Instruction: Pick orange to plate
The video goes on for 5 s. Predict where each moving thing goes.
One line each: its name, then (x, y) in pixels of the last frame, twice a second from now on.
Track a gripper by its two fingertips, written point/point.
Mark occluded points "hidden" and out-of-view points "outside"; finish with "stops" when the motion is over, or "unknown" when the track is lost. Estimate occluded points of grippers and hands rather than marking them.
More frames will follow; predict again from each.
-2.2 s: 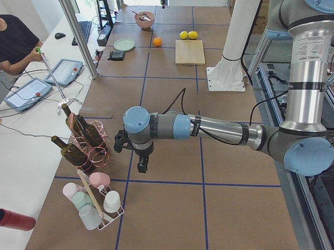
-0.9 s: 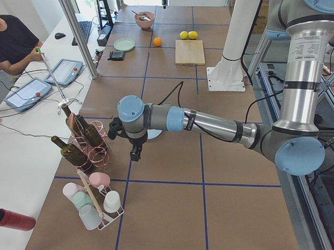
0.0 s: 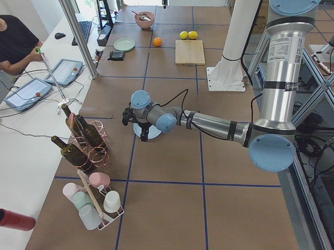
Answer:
pale blue plate: (147, 130) (147, 130) (147, 130) (148, 126) (149, 115) (152, 103) (159, 88) (164, 76) stops
robot's left gripper: (146, 139)/(149, 125) (151, 141)/(153, 128) (151, 143)/(153, 132) (150, 143)/(152, 134) (151, 137)/(151, 136) (150, 105)/(150, 105) (161, 83)/(161, 83) (165, 83)/(165, 82) (165, 82)/(165, 77) (164, 82)/(163, 70) (164, 82)/(164, 70)
robot's right gripper: (165, 8)/(164, 5) (165, 8)/(164, 5) (165, 8)/(164, 5) (165, 8)/(163, 4) (165, 8)/(163, 4) (165, 7)/(163, 4) (165, 7)/(163, 4) (165, 7)/(163, 4) (164, 14)/(163, 11) (161, 29)/(161, 25) (157, 38)/(158, 33)

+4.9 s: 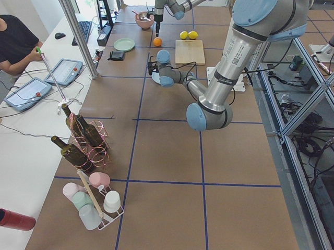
orange: (157, 42) (157, 42) (157, 42) (157, 43) (156, 47) (155, 52) (156, 58) (158, 66) (161, 73) (161, 74) hidden
reacher stick with green handle: (53, 77) (53, 77) (53, 77) (53, 77) (55, 75) (57, 74) (58, 73) (60, 71) stops
robot's left gripper: (164, 82)/(164, 70) (164, 82)/(164, 71) (164, 82)/(164, 71) (165, 82)/(164, 70) (165, 81)/(164, 70) (166, 77)/(165, 65) (166, 75)/(165, 62) (166, 78)/(165, 65) (165, 78)/(165, 66) (164, 78)/(163, 65) (160, 87)/(160, 74)
robot's right gripper: (157, 36)/(158, 32) (157, 41)/(158, 36) (157, 43)/(158, 38) (157, 44)/(158, 39) (156, 45)/(157, 40) (152, 50)/(154, 47) (155, 64)/(158, 61) (159, 72)/(162, 68) (159, 76)/(162, 72) (160, 72)/(163, 68) (159, 46)/(163, 44)

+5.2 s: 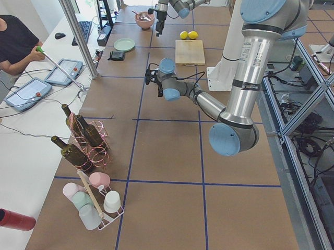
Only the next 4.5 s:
robot's left gripper: (159, 94)/(160, 82) (153, 117)/(159, 105) (147, 146)/(156, 133) (147, 165)/(156, 150) (150, 172)/(158, 156) (147, 167)/(154, 150) (152, 169)/(159, 152) (148, 167)/(156, 150) stops
robot's right gripper: (157, 36)/(160, 34) (155, 19)/(156, 16) (158, 8)/(157, 4) (162, 5)/(160, 1) stops

